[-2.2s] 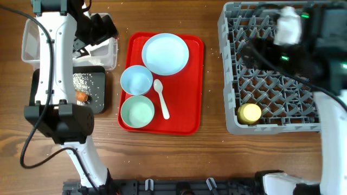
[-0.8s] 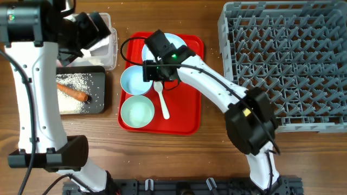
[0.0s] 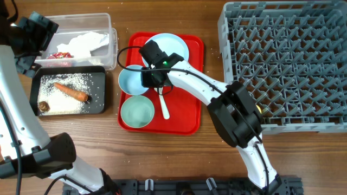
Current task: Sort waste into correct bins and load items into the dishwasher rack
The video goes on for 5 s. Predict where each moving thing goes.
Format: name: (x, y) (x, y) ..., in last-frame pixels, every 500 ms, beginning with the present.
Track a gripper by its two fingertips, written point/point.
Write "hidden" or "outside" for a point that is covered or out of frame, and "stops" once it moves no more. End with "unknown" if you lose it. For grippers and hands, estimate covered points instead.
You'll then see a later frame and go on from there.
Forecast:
light blue bowl: (134, 80) (166, 57) (206, 35) hidden hidden (254, 18) (240, 34) (238, 37) stops
light green bowl: (138, 112) (138, 113) (138, 113) (138, 113) (138, 113) (138, 113) (138, 113) (138, 113) (138, 113) (138, 114) (154, 107)
robot's right gripper: (148, 83)/(150, 83) (165, 57)/(166, 57) (281, 29)/(281, 29) (282, 9)/(282, 9) (272, 4)/(272, 3) (259, 7)/(260, 7) (229, 20)/(238, 7) (212, 28)/(233, 10) (149, 106)/(166, 103) (151, 115)/(161, 114) (161, 112)/(161, 112)

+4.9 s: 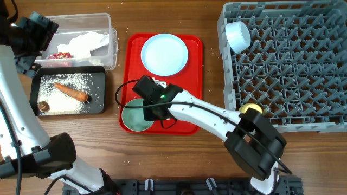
light green bowl: (138, 115) (196, 87) (253, 59) (263, 54) (262, 55) (262, 55) (264, 53) (257, 55) (253, 61) (245, 77) (245, 77)
robot's right gripper: (157, 113)/(157, 113) (208, 66)/(208, 66) (277, 49)/(277, 49) (272, 47)/(272, 47) (267, 48)/(268, 48) (267, 47)/(268, 47) (265, 44)/(265, 44) (259, 46)/(259, 46) (238, 54)/(243, 47) (209, 57)/(232, 40) (153, 75)/(173, 69)

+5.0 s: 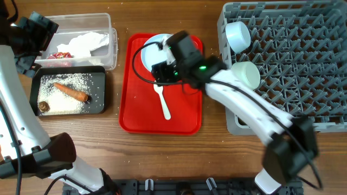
light blue plate: (164, 55) (164, 55) (161, 60) (161, 66) (170, 36) hidden hidden (278, 36) (280, 39) (276, 51) (276, 54)
white plastic spoon: (162, 99) (162, 99) (159, 106) (155, 122) (153, 126) stops
robot's right gripper: (153, 75)/(173, 69) (173, 63)/(190, 68) (179, 69)/(185, 71) (183, 73)/(183, 73) (194, 40)/(194, 40) (300, 8)/(300, 8) (314, 12)/(314, 11) (293, 18)/(294, 18) (302, 20)/(308, 18) (256, 19)/(290, 12) (171, 67)/(191, 47)

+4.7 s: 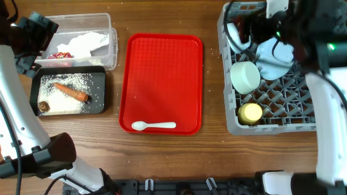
white plastic spoon: (153, 126) (153, 126) (153, 126) (153, 126) (153, 126) (154, 125) (156, 118) (160, 110) (162, 105) (166, 104) (221, 86)
robot's right gripper: (225, 22)/(255, 10) (159, 95)/(177, 73) (159, 113)/(169, 97) (154, 126)/(161, 109) (155, 129)/(160, 113) (152, 126)/(156, 114) (152, 116)/(156, 108) (154, 108)/(158, 104) (158, 103)/(159, 100) (165, 103)/(165, 103) (184, 77)/(185, 76)

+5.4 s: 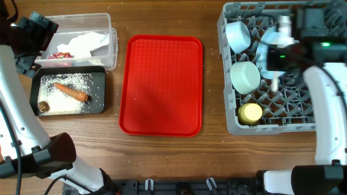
white plastic spoon: (276, 67) (303, 86) (297, 104) (287, 121) (285, 124) stops
robot's right gripper: (271, 61)/(272, 61) (312, 78)/(313, 78) (304, 91)/(311, 115) (301, 68)/(313, 95) (260, 98)/(286, 107) (256, 124)/(285, 132) (257, 124)/(286, 132) (272, 83)/(310, 79) (246, 91)/(278, 83) (237, 100)/(265, 93) (235, 103)/(262, 97)

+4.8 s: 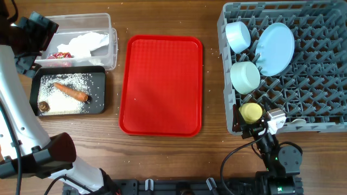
robot's left gripper: (41, 64)/(57, 33) (41, 64)/(57, 33) (42, 46)/(63, 19) (50, 15)/(93, 13) (69, 64)/(107, 68) (90, 100)/(121, 104) (92, 103)/(122, 105) stops

